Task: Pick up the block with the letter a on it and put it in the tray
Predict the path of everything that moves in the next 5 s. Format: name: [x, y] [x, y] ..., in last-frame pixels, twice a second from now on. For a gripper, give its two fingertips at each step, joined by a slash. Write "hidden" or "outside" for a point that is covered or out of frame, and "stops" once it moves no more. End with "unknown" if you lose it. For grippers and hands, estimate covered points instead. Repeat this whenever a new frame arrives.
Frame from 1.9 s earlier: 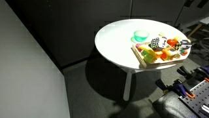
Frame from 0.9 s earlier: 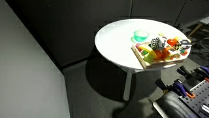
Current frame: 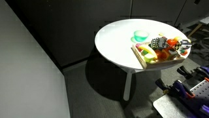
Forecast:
gripper: outside/[197, 5] outside/[193, 11] [206, 13]/[190, 14] [206, 13]/[190, 14] [205, 18]/[189, 20] [204, 25]/[188, 26] [200, 29]/[186, 31] [195, 34]/[182, 35] [192, 38]/[179, 39] [192, 39]/[179, 40] [191, 41]/[179, 42]

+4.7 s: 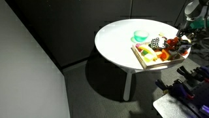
checkered soft letter block: [183, 45] [183, 45] [183, 45] [184, 44] [186, 43] [186, 41] [184, 38] [182, 36] [183, 38] [179, 41] [171, 45]
gripper: [191, 40]/[179, 41] [191, 42]/[179, 43] [190, 43]/[179, 44] [188, 43]/[182, 44] [189, 42]/[187, 42] [189, 36]/[187, 37] [186, 33]/[185, 33] [184, 33]/[183, 33] [186, 35]/[185, 35] [183, 37]/[181, 38] [172, 43]/[171, 43]

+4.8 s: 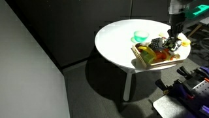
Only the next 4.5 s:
checkered soft letter block: [172, 44] [168, 46] [165, 48] [163, 49] stops
gripper: [175, 40]/[174, 41] [170, 45]/[169, 45] [166, 46]/[165, 47] [165, 45]/[161, 47] [167, 42]/[160, 46] [168, 39]/[160, 43] [169, 36]/[160, 39] [177, 31]/[166, 34] [189, 27]/[175, 30] [194, 23]/[180, 27]

